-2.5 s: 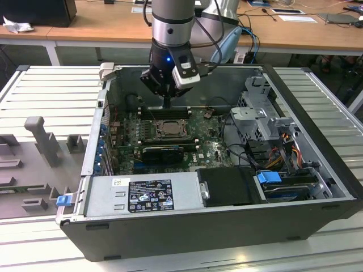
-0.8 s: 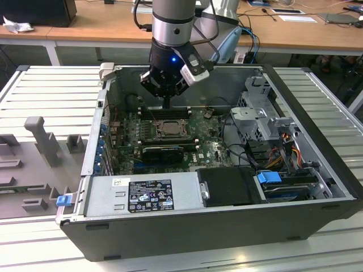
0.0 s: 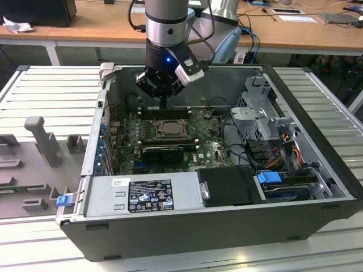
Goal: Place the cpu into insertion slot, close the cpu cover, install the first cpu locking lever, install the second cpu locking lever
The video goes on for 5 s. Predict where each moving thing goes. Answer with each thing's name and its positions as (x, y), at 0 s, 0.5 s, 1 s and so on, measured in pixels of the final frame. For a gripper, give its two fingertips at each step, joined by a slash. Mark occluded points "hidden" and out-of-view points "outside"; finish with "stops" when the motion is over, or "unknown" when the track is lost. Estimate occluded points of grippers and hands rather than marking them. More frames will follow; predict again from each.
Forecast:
gripper: (163, 108)/(163, 108) (163, 108)/(162, 108) (162, 108)/(162, 108) (162, 108)/(162, 108) (161, 109)/(160, 109) (155, 109)/(155, 109) (149, 111)/(149, 111) (146, 111)/(146, 111) (143, 111)/(143, 111) (142, 110)/(141, 110) (141, 108)/(141, 108)

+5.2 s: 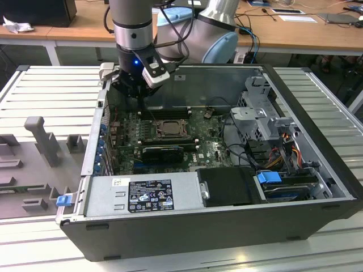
metal CPU locking lever: (153, 115) (153, 115) (154, 114) (155, 114) (156, 114) (161, 114) (168, 115) stops
gripper: (142, 108)/(141, 108) (144, 108)/(144, 108) (147, 108)/(147, 108) (150, 108)/(150, 108) (152, 108)/(151, 108) (155, 108)/(155, 108) (159, 109)/(159, 109) (162, 111)/(161, 111) (164, 114)/(163, 114) stops

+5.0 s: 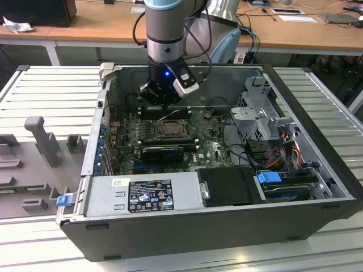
gripper: (165, 115)/(165, 115) (167, 114)/(167, 114) (169, 113)/(169, 113) (171, 113)/(170, 113) (173, 113)/(173, 113) (174, 115)/(174, 115) (175, 116)/(175, 116) (176, 117)/(175, 117) stops

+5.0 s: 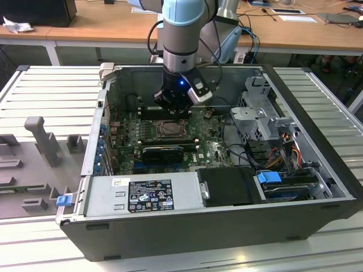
gripper: (176, 120)/(176, 120) (176, 119)/(176, 119) (176, 115)/(176, 115) (176, 115)/(176, 116) (177, 116)/(176, 116) (177, 117)/(176, 117) (177, 116)/(177, 116) (177, 116)/(177, 116) (177, 117)/(177, 117) (177, 114)/(177, 114) (178, 111)/(177, 111)

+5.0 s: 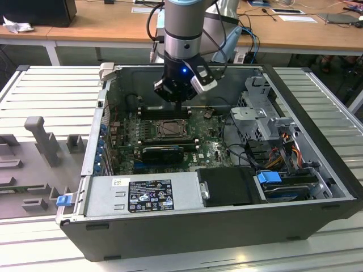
gripper: (178, 111)/(177, 111) (178, 113)/(178, 113) (178, 114)/(178, 114) (178, 116)/(178, 116) (178, 117)/(178, 117) (179, 119)/(178, 119) (179, 121)/(179, 122) (179, 124)/(179, 124) (180, 123)/(179, 123) (180, 126)/(180, 126) (179, 129)/(178, 129)

